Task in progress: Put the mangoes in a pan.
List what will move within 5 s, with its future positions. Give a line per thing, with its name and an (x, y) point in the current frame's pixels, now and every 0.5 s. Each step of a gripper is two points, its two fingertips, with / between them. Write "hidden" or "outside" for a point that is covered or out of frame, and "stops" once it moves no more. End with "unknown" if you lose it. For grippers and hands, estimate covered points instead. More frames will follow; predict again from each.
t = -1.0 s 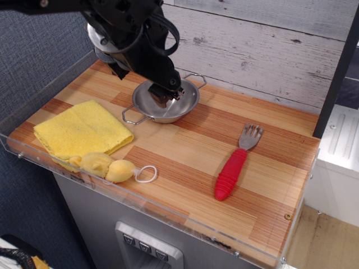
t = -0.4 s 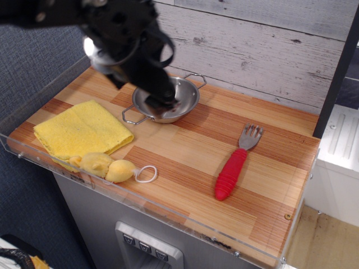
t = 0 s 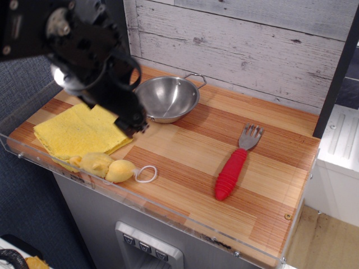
yellow plush toy with white loop: (104, 167) (104, 167) (102, 167) (99, 164) (96, 162) (91, 152) (85, 142) (92, 114) (107, 74) (142, 76) (160, 89)
black robot gripper: (90, 109)/(127, 135) (86, 137)/(121, 164) (93, 156)/(126, 183) (84, 156)/(116, 181) (87, 160)/(108, 175) (87, 152)/(103, 163) (87, 144)/(98, 151) (97, 118)/(106, 122) (113, 78)/(122, 82) (147, 79)/(155, 83) (163, 91)/(171, 95)

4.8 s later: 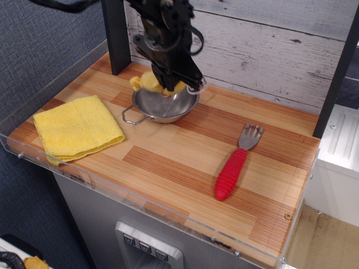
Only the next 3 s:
yellow plush toy with white loop: (159, 83) (160, 97) (160, 101) stops
black robot gripper: (163, 87)/(171, 91) (164, 97)/(172, 102) (156, 96)/(178, 111) (151, 70)/(183, 92) (147, 37)/(181, 62) (139, 23)/(176, 51) (138, 22)/(175, 49)

